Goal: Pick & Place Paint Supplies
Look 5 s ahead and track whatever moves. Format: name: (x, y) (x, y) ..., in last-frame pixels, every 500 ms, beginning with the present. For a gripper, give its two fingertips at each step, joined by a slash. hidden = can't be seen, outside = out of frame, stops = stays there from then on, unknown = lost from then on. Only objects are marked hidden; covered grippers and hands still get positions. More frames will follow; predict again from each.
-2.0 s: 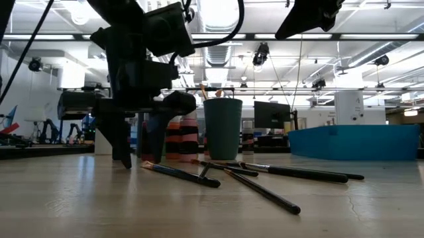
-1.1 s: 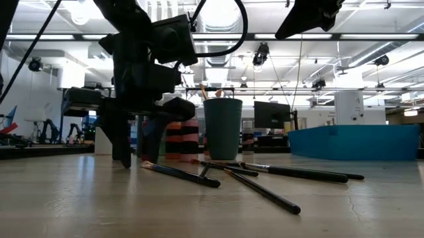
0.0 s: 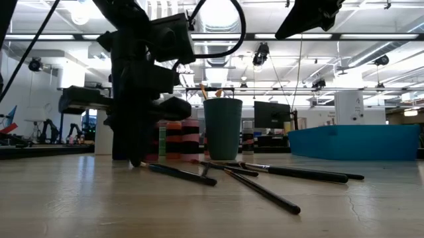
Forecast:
blue-handled flat paintbrush: (177, 173) (182, 138) (187, 104) (194, 75) (205, 57) (219, 37) (232, 23) (239, 22) (241, 25) (242, 28) (242, 23)
thin black detail paintbrush: (205, 171) (197, 175) (188, 179) (181, 181) (175, 181) stops
robot's left gripper: (137, 162)/(137, 162) (135, 134)/(135, 134) (133, 106)/(133, 106) (166, 56)/(166, 56) (181, 27)/(181, 27) (194, 2)/(194, 2) outside outside outside outside outside
robot's right gripper: (276, 39)/(277, 39) (277, 39)/(277, 39) (273, 43)/(273, 43) (249, 30)/(250, 36) (234, 16)/(235, 32) (225, 4)/(225, 21) outside/(218, 15) outside/(217, 11) outside/(218, 5) (218, 2)/(218, 3) outside

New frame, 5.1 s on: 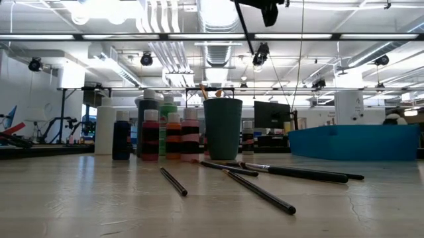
blue-handled flat paintbrush: (242, 22) (239, 38) (219, 63) (216, 86) (222, 100) (223, 119) (219, 119) stops
robot's left gripper: outside outside outside outside outside outside outside (162, 12)/(160, 10) (161, 62)/(147, 65) (148, 126)/(124, 133) (162, 146)/(139, 152)
robot's right gripper: outside (233, 23)/(234, 24) (209, 47)/(210, 47) (206, 70)/(207, 70) (214, 86)/(214, 86) (214, 93)/(216, 95) (219, 74)/(221, 79) (248, 14)/(248, 21) (255, 11)/(254, 14) stops

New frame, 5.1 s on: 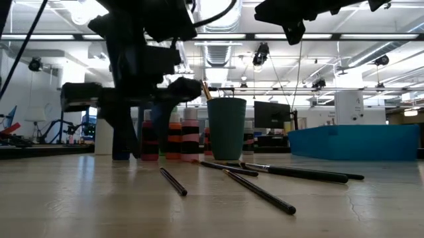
thin black detail paintbrush: (174, 181) (174, 181) (174, 181) (174, 181) (187, 178) (200, 176) (210, 170) (215, 162) (221, 153) (227, 143) (233, 129)
round paintbrush with gold ferrule: (259, 191) (259, 191) (259, 191) (259, 191) (284, 187) (309, 182) (325, 180) stops
robot's left gripper: (162, 152)/(138, 157) (166, 162)/(142, 168) (170, 163)/(150, 167) (164, 168)/(146, 170) (160, 169)/(146, 171) (161, 169)/(160, 169) (162, 163)/(162, 163) (163, 163)/(163, 163) (169, 156)/(169, 156) (178, 133)/(178, 133) (185, 118)/(185, 118)
robot's right gripper: (255, 12)/(255, 17) (255, 13)/(255, 17) (255, 13)/(255, 18) (255, 13)/(254, 19) (255, 15)/(254, 18) (255, 14)/(254, 18) (257, 20)/(256, 25) (281, 57)/(280, 61) (259, 93)/(259, 96) (230, 103)/(231, 114) (222, 102)/(224, 120)

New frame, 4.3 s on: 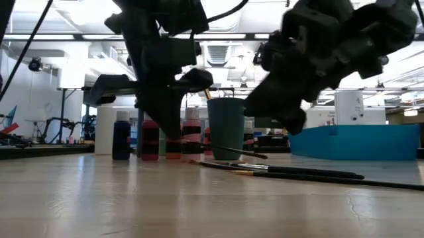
thin black detail paintbrush: (224, 148) (231, 134) (237, 120) (244, 106) (246, 99) (263, 83) (255, 69) (229, 70) (226, 90) (223, 99) (215, 104)
robot's left gripper: (175, 138)/(175, 138) (181, 128)/(181, 128) (193, 103)/(193, 103) (200, 100)/(200, 100) (201, 99)/(196, 102) (180, 59)/(172, 62) (170, 30)/(169, 27) (169, 13)/(167, 5) stops
robot's right gripper: (241, 105)/(241, 113) (222, 103)/(224, 119) (220, 103)/(223, 120) (219, 107)/(220, 110) (219, 101)/(220, 101) (249, 90)/(249, 90) (241, 34)/(241, 34) (223, 58)/(223, 58) (218, 72)/(218, 72) (214, 88)/(214, 88) (214, 96)/(214, 96)

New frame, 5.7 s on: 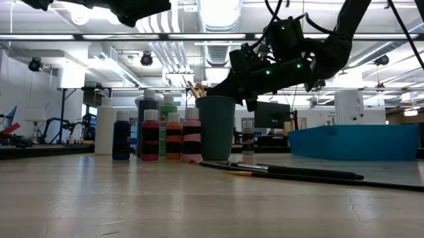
robot's left gripper: (170, 8)/(169, 0) (165, 44)/(160, 41) (175, 111)/(161, 117) (193, 133)/(177, 141) (192, 127)/(180, 134) (176, 114)/(170, 120) (152, 86)/(152, 86) (144, 64)/(143, 62) stops
robot's right gripper: (207, 95)/(209, 97) (234, 49)/(235, 51) (262, 40)/(262, 42) (262, 49)/(262, 52) (263, 51)/(264, 55) (261, 82)/(261, 83) (203, 106)/(209, 108) (189, 151)/(203, 152) (197, 169)/(207, 168) (194, 147)/(204, 147) (254, 133)/(266, 131)

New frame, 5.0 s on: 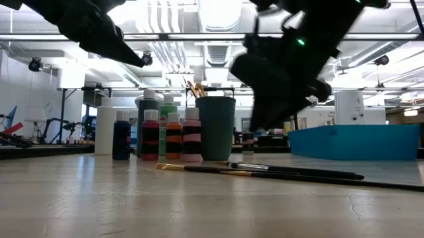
round paintbrush with gold ferrule: (325, 180) (325, 180) (318, 182) (314, 192) (330, 206) stops
wide flat paintbrush with gold ferrule: (227, 171) (227, 171) (217, 173) (201, 178) stops
slim black paintbrush with orange bristles: (291, 170) (293, 170) (291, 170) (284, 171) (280, 172) (280, 172) (280, 172) (278, 169) (275, 163) (268, 128) (245, 64)
robot's right gripper: (254, 133)/(266, 131) (255, 157)/(263, 157) (228, 169)/(235, 169) (220, 157)/(225, 158) (217, 124)/(221, 127) (208, 153)/(211, 152) (204, 173)/(207, 171) (206, 173)/(207, 172) (204, 167)/(204, 167) (198, 121)/(198, 121) (204, 16)/(204, 16)

